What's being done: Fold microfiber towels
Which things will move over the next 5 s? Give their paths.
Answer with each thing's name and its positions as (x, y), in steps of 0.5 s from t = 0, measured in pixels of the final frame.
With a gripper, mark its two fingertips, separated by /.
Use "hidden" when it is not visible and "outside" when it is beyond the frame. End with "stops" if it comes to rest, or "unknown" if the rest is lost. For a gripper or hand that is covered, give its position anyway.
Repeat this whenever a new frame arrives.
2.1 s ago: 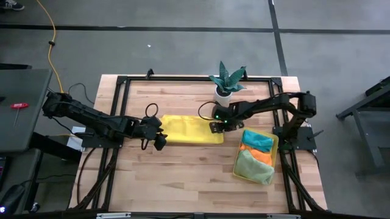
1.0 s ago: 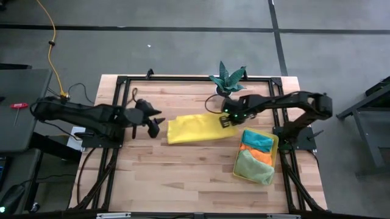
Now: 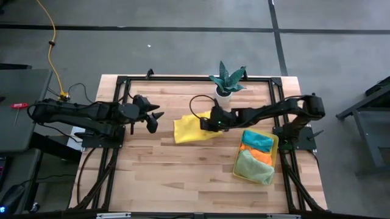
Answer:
yellow microfiber towel: (198, 127) (194, 128) (192, 129) (192, 129) (191, 129) (191, 129) (191, 129) (192, 129) (202, 130) (212, 130) (217, 131)
robot's right gripper: (204, 128)/(204, 128) (192, 129)/(192, 129) (185, 128)/(185, 128) (182, 128)/(185, 129) (188, 122)/(194, 122) (206, 127)/(212, 126) (203, 129)/(209, 128) (203, 129)/(204, 129) (217, 128)/(217, 128) (224, 127)/(224, 127) (224, 122)/(224, 122)

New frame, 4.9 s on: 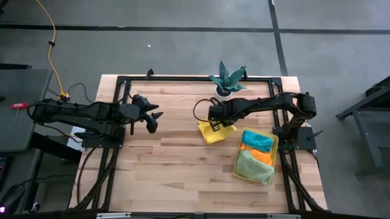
yellow microfiber towel: (217, 130) (216, 133) (216, 133) (215, 131) (214, 131) (210, 132) (205, 134) (202, 135) (202, 135) (202, 135) (210, 138)
robot's right gripper: (226, 122)/(226, 122) (217, 128)/(217, 128) (236, 125)/(236, 125) (228, 122)/(228, 122) (218, 126)/(218, 126) (209, 132)/(209, 132) (198, 141)/(202, 138) (193, 142)/(196, 138) (206, 130)/(211, 127) (204, 135)/(210, 132) (207, 137)/(207, 137)

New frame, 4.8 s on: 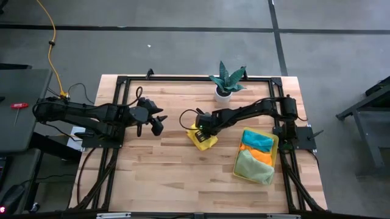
yellow microfiber towel: (202, 136) (222, 141) (242, 146) (253, 148) (258, 148) stops
robot's left gripper: (163, 110)/(167, 116) (163, 110)/(167, 116) (163, 109)/(167, 115) (163, 107)/(167, 113) (163, 108)/(167, 114) (163, 108)/(167, 113) (162, 101)/(165, 108) (155, 108)/(155, 109) (153, 119)/(153, 119) stops
robot's right gripper: (205, 137)/(209, 134) (207, 134)/(207, 134) (232, 141)/(232, 141) (261, 145)/(261, 145) (263, 147)/(263, 147) (264, 144)/(266, 138) (229, 120)/(231, 113) (222, 101)/(222, 101) (222, 112)/(222, 112) (227, 113)/(227, 113) (238, 121)/(238, 121)

